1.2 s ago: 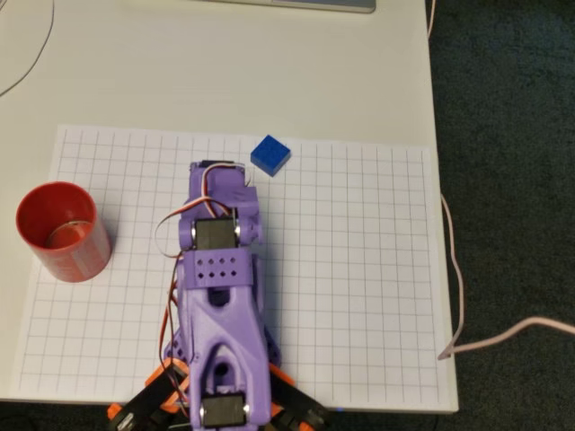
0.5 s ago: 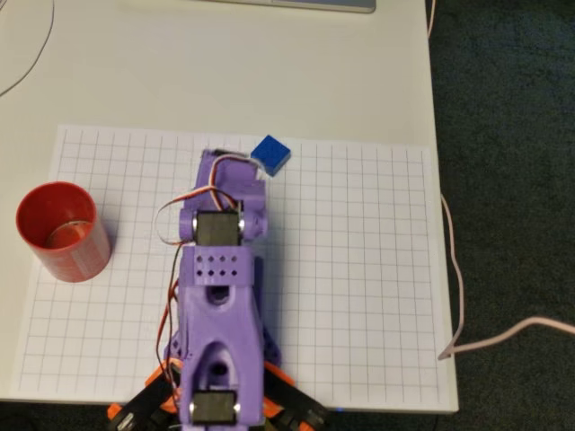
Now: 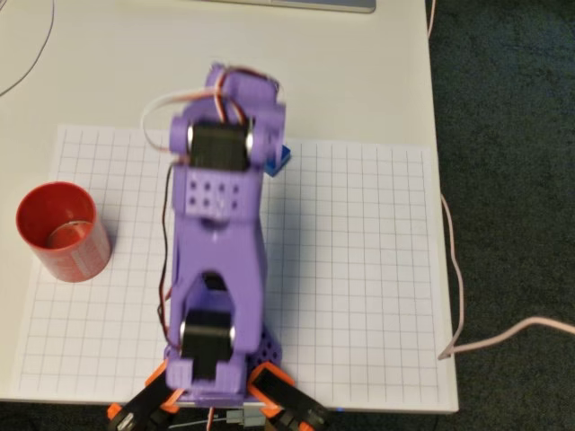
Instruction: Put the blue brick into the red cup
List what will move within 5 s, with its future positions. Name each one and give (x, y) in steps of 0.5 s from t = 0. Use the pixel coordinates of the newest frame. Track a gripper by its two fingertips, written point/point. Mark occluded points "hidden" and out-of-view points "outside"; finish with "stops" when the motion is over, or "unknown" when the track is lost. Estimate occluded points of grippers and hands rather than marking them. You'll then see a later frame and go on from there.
gripper: (242, 101)/(242, 101) (205, 99)/(205, 99) (233, 115)/(233, 115) (243, 152)/(243, 152) (254, 145)/(254, 144) (251, 163)/(295, 106) (251, 171)/(293, 120) (264, 168)/(278, 153) (254, 60)/(260, 36) (47, 121)/(35, 94) (35, 209)/(23, 183)

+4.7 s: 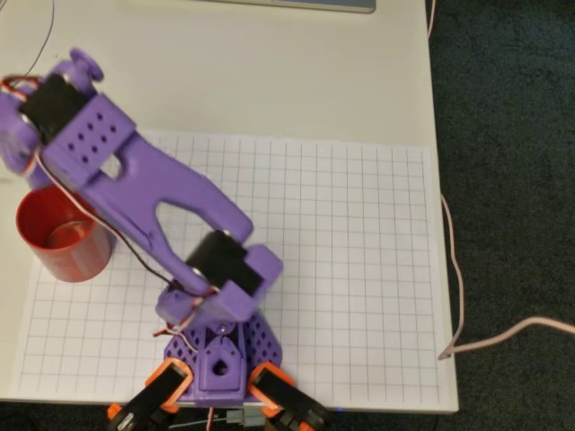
gripper: (27, 161)/(14, 135) (41, 235)/(28, 210) (42, 219)/(28, 191) (49, 220)/(25, 179) (52, 214)/(10, 145) (50, 204)/(50, 203) (197, 46)/(197, 46) (225, 91)/(225, 91) (220, 160)/(220, 160) (221, 180)/(221, 180) (221, 180)/(221, 180)

